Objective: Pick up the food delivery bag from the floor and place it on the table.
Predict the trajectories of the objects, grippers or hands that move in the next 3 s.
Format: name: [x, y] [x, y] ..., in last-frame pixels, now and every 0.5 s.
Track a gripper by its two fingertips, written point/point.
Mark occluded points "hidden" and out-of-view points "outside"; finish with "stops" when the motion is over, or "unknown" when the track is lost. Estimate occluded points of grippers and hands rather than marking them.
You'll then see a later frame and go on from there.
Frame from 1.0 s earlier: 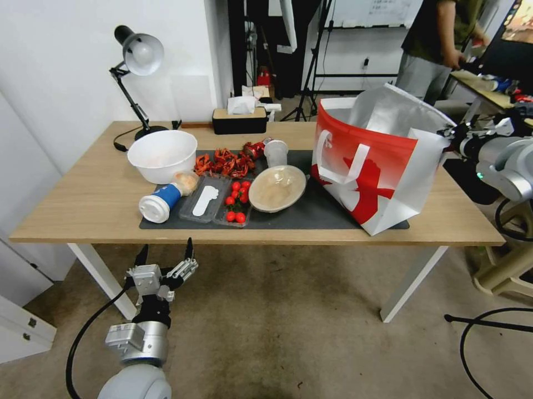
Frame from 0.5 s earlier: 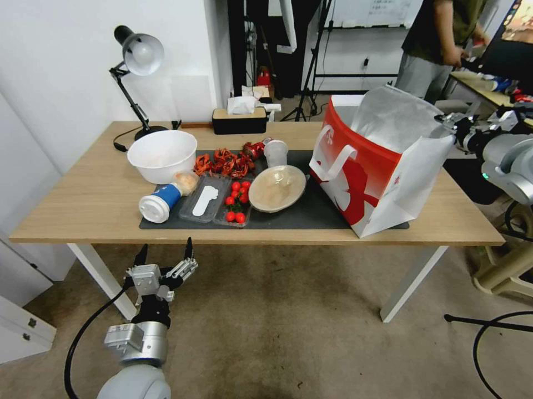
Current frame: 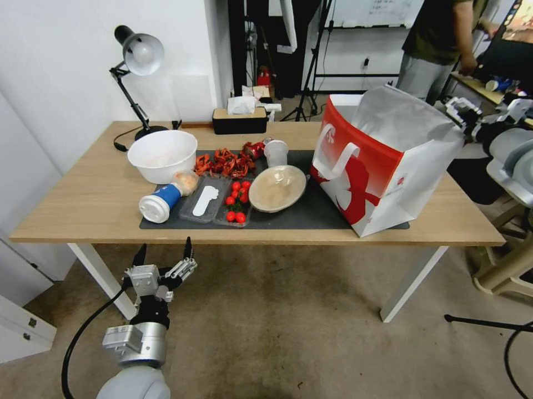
robot's left gripper: [147, 244]/[190, 237] [146, 241]/[188, 234] [144, 238]/[188, 233] [153, 242]/[197, 239] [161, 248]/[203, 247] [161, 252]/[202, 251] [159, 252]/[201, 250]
robot's right gripper: [468, 118]/[444, 95] [463, 94]/[424, 95] [416, 126]/[375, 138] [421, 218]/[377, 223] [425, 247]/[383, 245] [419, 248]/[378, 248] [417, 246]/[376, 247]

